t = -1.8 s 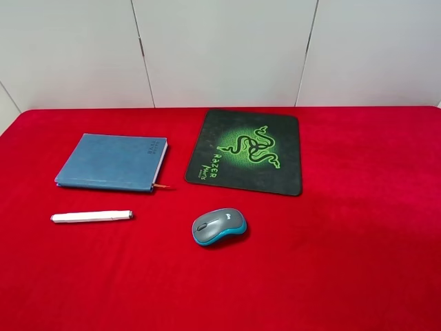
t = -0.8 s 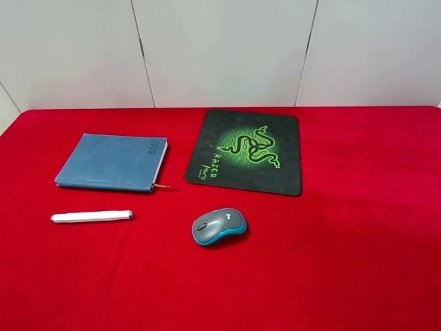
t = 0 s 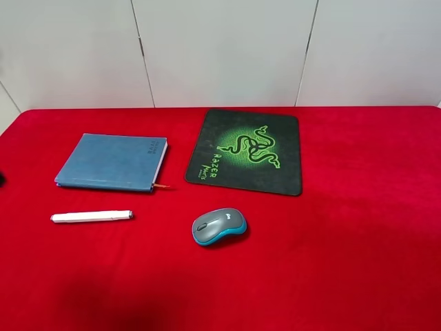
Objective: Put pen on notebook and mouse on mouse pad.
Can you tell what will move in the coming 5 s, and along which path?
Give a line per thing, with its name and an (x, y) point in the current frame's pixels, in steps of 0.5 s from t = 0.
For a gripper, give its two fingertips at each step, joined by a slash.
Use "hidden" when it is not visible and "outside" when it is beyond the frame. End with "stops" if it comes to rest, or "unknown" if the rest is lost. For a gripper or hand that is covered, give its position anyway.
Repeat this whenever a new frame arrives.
white marker pen: (92, 217) (92, 217) (92, 217) (92, 217) (93, 218) (94, 219) (88, 212) (78, 195) (66, 157) (94, 152) (107, 160)
left gripper: outside outside outside (101, 239)/(107, 216) (103, 233)/(104, 215) (104, 226)/(102, 214) (99, 216)/(94, 206) (86, 199)/(83, 190) (70, 161)/(69, 153) (99, 156)/(98, 148) (112, 163)/(111, 156)

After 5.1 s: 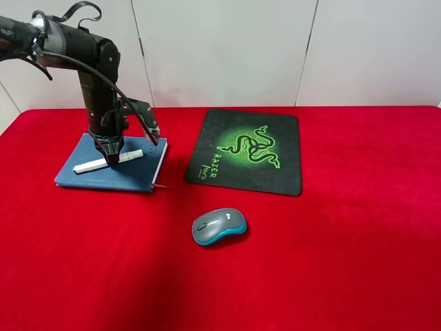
left gripper: (114, 165)/(112, 157) (112, 152)/(113, 139) (110, 139)/(113, 121) (101, 120)/(103, 94) (66, 74)/(52, 33) outside outside outside outside outside outside

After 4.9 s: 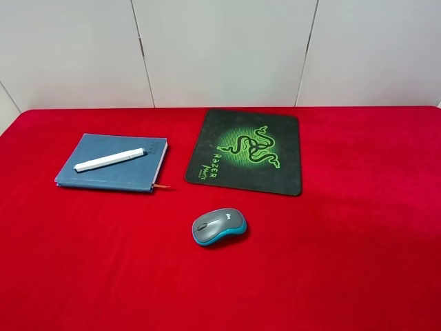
grey and teal mouse: (219, 226) (219, 226) (219, 226) (219, 226) (219, 226) (219, 226) (219, 226) (218, 225) (217, 224) (217, 205) (218, 154)
right gripper: outside outside outside (397, 165)/(395, 151) (338, 194)/(337, 176) (279, 224)/(280, 200) (242, 242)/(244, 215) (236, 242)/(238, 214) (231, 243)/(232, 214) (224, 223)/(228, 195) (213, 169)/(226, 146)

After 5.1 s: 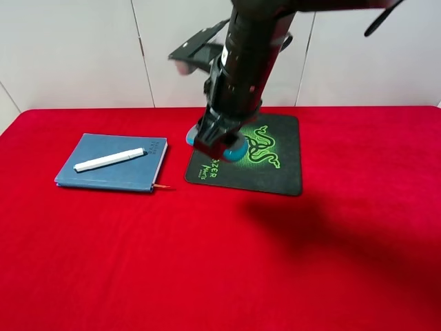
grey and teal mouse: (218, 141) (236, 125) (251, 142) (255, 149) stops
right gripper: (210, 156)/(226, 134) (226, 135)/(245, 119) (242, 152)/(260, 136) (247, 149)/(271, 132) (249, 137)/(281, 119) (254, 106)/(295, 89) (296, 67)/(353, 52) outside outside outside outside

